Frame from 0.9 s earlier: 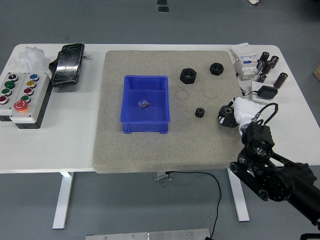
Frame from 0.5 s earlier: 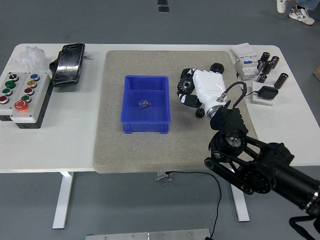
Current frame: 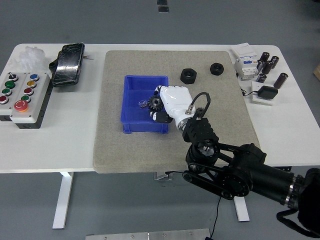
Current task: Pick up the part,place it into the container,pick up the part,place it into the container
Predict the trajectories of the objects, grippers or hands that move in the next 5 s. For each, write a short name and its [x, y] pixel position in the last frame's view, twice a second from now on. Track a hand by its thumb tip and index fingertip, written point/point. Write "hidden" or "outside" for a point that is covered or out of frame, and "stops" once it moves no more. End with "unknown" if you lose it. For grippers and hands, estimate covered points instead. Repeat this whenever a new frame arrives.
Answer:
large black gear: [155, 103] [159, 93] [149, 107] stops
small black gear: hidden hidden hidden [200, 113] [200, 113] [188, 100] [161, 103] hidden hidden hidden hidden
white and black robot hand: [151, 113]/[154, 94] [157, 101]/[162, 76] [160, 104]/[168, 82] [183, 119]/[191, 100] [194, 119]/[198, 108] [183, 107]/[185, 99] [157, 111]/[157, 97] [150, 111]/[153, 89] [182, 101]/[188, 91] [238, 90]/[232, 75] [266, 85]/[262, 67]

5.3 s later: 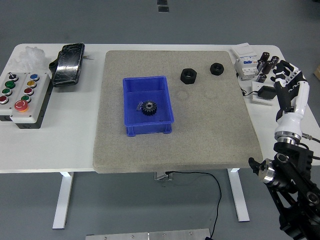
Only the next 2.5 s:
white and black robot hand: [278, 83]/[278, 65] [299, 85]/[295, 71] [307, 85]/[303, 70] [311, 86]/[307, 72] [307, 88]/[304, 72] [306, 89]/[303, 73]

